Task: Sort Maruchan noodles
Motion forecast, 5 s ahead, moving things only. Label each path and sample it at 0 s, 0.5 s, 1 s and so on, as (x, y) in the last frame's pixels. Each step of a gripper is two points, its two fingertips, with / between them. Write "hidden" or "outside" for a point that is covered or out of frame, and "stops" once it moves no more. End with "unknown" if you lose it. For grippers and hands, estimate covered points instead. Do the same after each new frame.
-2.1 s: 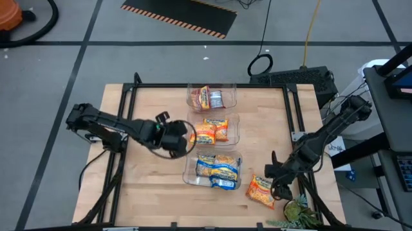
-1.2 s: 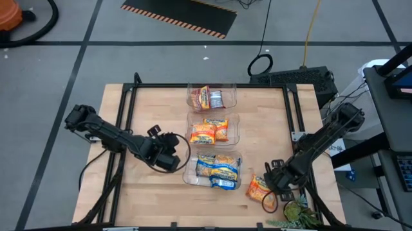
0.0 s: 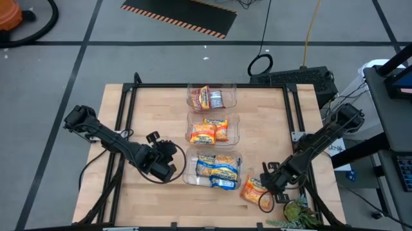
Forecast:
orange Maruchan noodle packet: (256, 191) (257, 180) (257, 153) (259, 140) (249, 128) (227, 120) (215, 119) (218, 125) (224, 132) stops
robot's left gripper: (170, 145)/(173, 150) (170, 145)/(173, 150) (172, 138)/(175, 144) (174, 134)/(177, 140) (184, 133)/(186, 139) (185, 136)/(187, 141) (181, 136)/(183, 141) (174, 136)/(176, 142) (165, 130)/(168, 135) (163, 128)/(166, 133) (165, 125)/(168, 130)
robot's right gripper: (272, 190)/(272, 190) (270, 181)/(270, 181) (270, 156)/(270, 156) (267, 131)/(267, 131) (259, 114)/(259, 114) (235, 108)/(235, 108) (219, 108)/(219, 107) (226, 120)/(227, 114) (245, 126)/(246, 120) (244, 140)/(243, 138) (232, 135)/(232, 135)

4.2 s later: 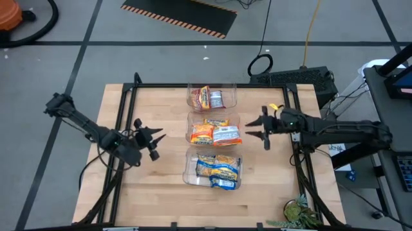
orange Maruchan noodle packet: (227, 135) (224, 135) (221, 134) (218, 133) stops
robot's left gripper: (163, 129)/(166, 135) (164, 126)/(167, 131) (165, 125)/(168, 130) (166, 125)/(168, 130) (163, 128)/(165, 131) (162, 132)/(162, 132) stops
robot's right gripper: (245, 131)/(245, 125) (238, 137)/(238, 137) (229, 134)/(229, 134) (224, 128)/(224, 128) (238, 122)/(238, 122) (247, 123)/(247, 123) (250, 123)/(250, 123) (253, 120)/(253, 120) (255, 122)/(255, 122) (257, 125)/(257, 125) (258, 124)/(258, 124)

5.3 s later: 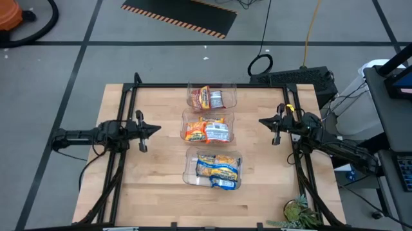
robot's right gripper: (259, 121)/(259, 121) (259, 120)/(259, 120) (258, 122)/(258, 122) (257, 128)/(257, 128) (256, 138)/(256, 138) stops

